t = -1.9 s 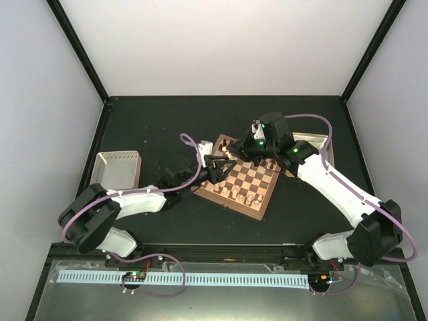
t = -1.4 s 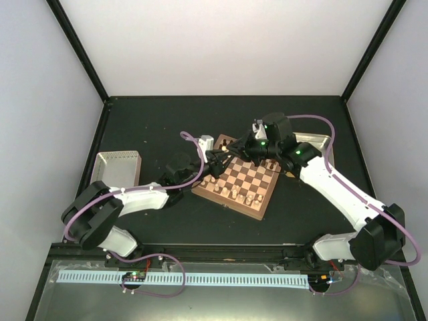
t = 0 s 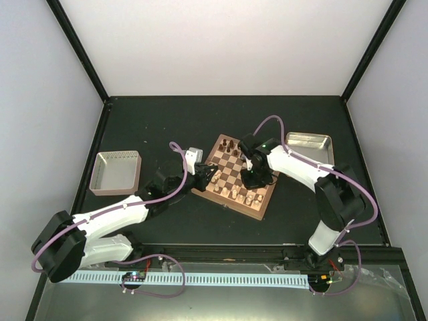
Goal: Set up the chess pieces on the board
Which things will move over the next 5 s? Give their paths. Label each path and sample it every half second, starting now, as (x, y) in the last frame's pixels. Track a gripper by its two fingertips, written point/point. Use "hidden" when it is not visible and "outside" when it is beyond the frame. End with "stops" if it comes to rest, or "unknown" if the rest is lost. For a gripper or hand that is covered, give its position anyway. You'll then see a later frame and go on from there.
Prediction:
left gripper: (218, 167)/(216, 171) (218, 167)/(216, 171) (218, 168)/(216, 172) (219, 169)/(217, 174) (227, 164)/(226, 170) (234, 160)/(234, 167) (236, 160)/(236, 167) (235, 159)/(236, 165) (233, 156)/(234, 163) (226, 155)/(226, 160) (204, 168)/(204, 174)
right gripper: (245, 187)/(249, 189) (242, 188)/(247, 190) (241, 184)/(245, 186) (240, 176)/(244, 179) (235, 163)/(238, 169) (231, 155)/(233, 162) (231, 156)/(233, 163) (230, 156)/(232, 163) (230, 156)/(232, 163) (231, 157)/(233, 163) (221, 166)/(225, 171)

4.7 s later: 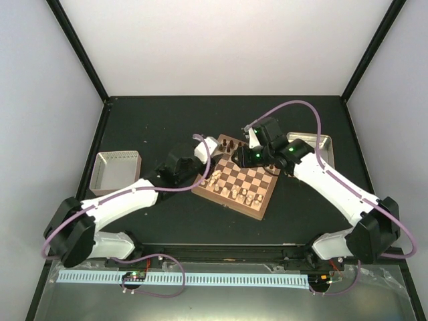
light wooden chess pawn: (218, 173) hidden hidden hidden hidden hidden hidden hidden (230, 185) stops
left gripper: (223, 154)/(222, 159) (188, 179)/(188, 188) (185, 182)/(185, 191) (192, 181)/(191, 189) (199, 181)/(197, 187) (204, 181)/(202, 185) (204, 180)/(202, 185) (204, 180)/(202, 185) (203, 180)/(201, 185) (198, 177)/(196, 185) (196, 176)/(193, 185)
right gripper: (231, 157)/(234, 162) (212, 174)/(216, 178) (209, 177)/(213, 181) (209, 174)/(214, 177) (209, 171)/(214, 174) (214, 166)/(219, 169) (217, 171)/(223, 174) (220, 176)/(226, 178) (221, 180)/(227, 182) (212, 177)/(218, 180) (208, 176)/(213, 180)

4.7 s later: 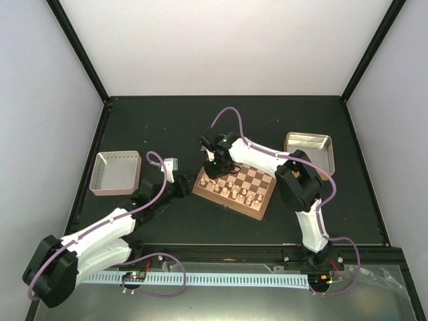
light wooden chess knight: (211, 179) hidden (212, 149) (210, 149) (210, 150) (209, 152) (209, 153) (209, 147) (211, 137) (210, 131) (202, 137)
left gripper: (196, 176)/(193, 185) (195, 176)/(193, 185) (197, 168)/(193, 178) (203, 157)/(199, 166) (207, 154)/(205, 160) (208, 151)/(207, 155) (207, 149)/(206, 154) (207, 142)/(205, 147) (207, 132)/(205, 137) (207, 126)/(205, 132) (201, 132)/(199, 139)
right gripper: (208, 175)/(213, 179) (208, 175)/(213, 178) (211, 162)/(213, 165) (213, 151)/(211, 155) (214, 151)/(212, 156) (214, 152)/(212, 158) (217, 153)/(214, 159) (221, 146)/(217, 151) (221, 136)/(219, 142) (220, 131)/(218, 137) (223, 136)/(221, 141)

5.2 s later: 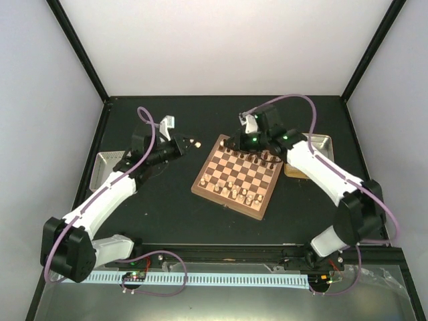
light wooden chess knight: (195, 143) (185, 154) (183, 157) (182, 159) (178, 159) (164, 162) (160, 163) (159, 164) (158, 165) (160, 164) (185, 171)
light wooden chess pawn: (223, 143) hidden hidden (222, 182) stops
left gripper: (196, 139)/(193, 145) (187, 151)/(184, 156) (185, 154)/(182, 159) (184, 156)/(181, 161) (180, 156)/(177, 161) (165, 159)/(163, 164) (161, 160)/(159, 165) (160, 162)/(158, 166) (160, 162)/(158, 167) (161, 161)/(158, 166) (187, 168)/(184, 173)
right gripper: (225, 140)/(224, 146) (225, 168)/(229, 170) (222, 173)/(227, 176) (220, 177)/(224, 179) (217, 173)/(222, 174) (207, 176)/(212, 179) (206, 179)/(211, 182) (207, 182)/(212, 185) (206, 183)/(211, 186) (203, 179)/(209, 182) (215, 170)/(220, 172)

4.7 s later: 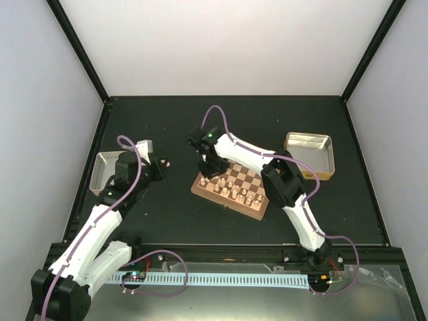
light wooden chess knight: (166, 163) (201, 178) hidden hidden hidden hidden (210, 186) stops
left gripper: (167, 160)/(165, 165) (205, 175)/(202, 180) (209, 181)/(206, 185) (212, 184)/(209, 189) (210, 182)/(208, 188) (213, 174)/(210, 180) (216, 165)/(212, 171) (216, 160)/(213, 168) (217, 156)/(215, 164) (218, 158)/(216, 163) (220, 158)/(214, 168)
right gripper: (205, 177)/(211, 179) (223, 164)/(228, 167) (224, 164)/(229, 167) (225, 164)/(230, 167) (225, 162)/(230, 165) (219, 161)/(226, 165) (214, 160)/(221, 164) (213, 156)/(218, 162) (211, 153)/(215, 159) (217, 148)/(223, 156) (238, 142)/(244, 150)

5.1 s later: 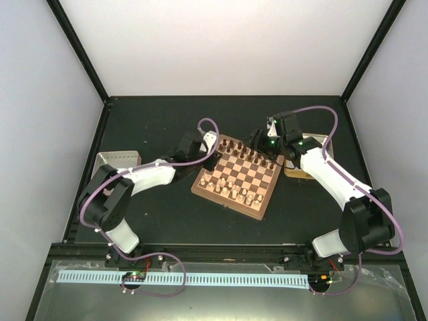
left gripper: (220, 158)/(213, 169) (218, 161)/(213, 171) (218, 161)/(213, 171) (218, 158)/(213, 167) (221, 152)/(216, 160) (220, 154)/(215, 162) (221, 155)/(216, 163) (220, 164)/(215, 172) (219, 170)/(214, 178) (219, 174)/(213, 181) (220, 169)/(215, 177)

